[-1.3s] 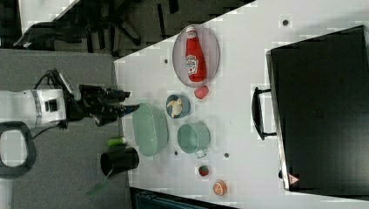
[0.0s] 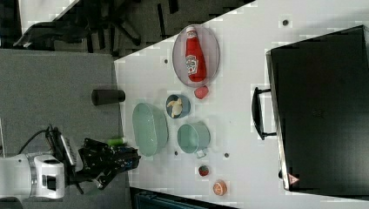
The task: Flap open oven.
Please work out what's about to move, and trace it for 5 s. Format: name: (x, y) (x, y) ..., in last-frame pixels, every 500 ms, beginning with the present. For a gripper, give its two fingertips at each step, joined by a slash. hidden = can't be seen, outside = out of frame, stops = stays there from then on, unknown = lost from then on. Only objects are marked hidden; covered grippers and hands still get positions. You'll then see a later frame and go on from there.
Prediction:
oven door with black handle: (274, 113) (274, 113) (274, 113) (274, 113) (274, 113) (274, 113) (274, 113) (271, 113) (266, 112) (261, 111) (262, 111)
black robot gripper: (140, 158)/(137, 151) (168, 149)/(165, 143) (196, 140)/(193, 136) (226, 132)/(222, 130) (255, 123)/(251, 124) (274, 117)/(270, 119) (274, 116)/(269, 119) (269, 115)/(266, 116) (258, 115)/(255, 116) (245, 116)/(242, 116) (245, 117)/(242, 117)

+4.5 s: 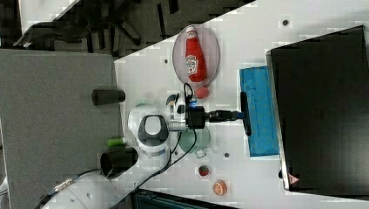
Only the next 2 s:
black robot gripper: (245, 115)/(242, 116) (245, 117)/(242, 117) (245, 119)/(242, 118) (215, 117)/(212, 114) (180, 114)/(177, 109)

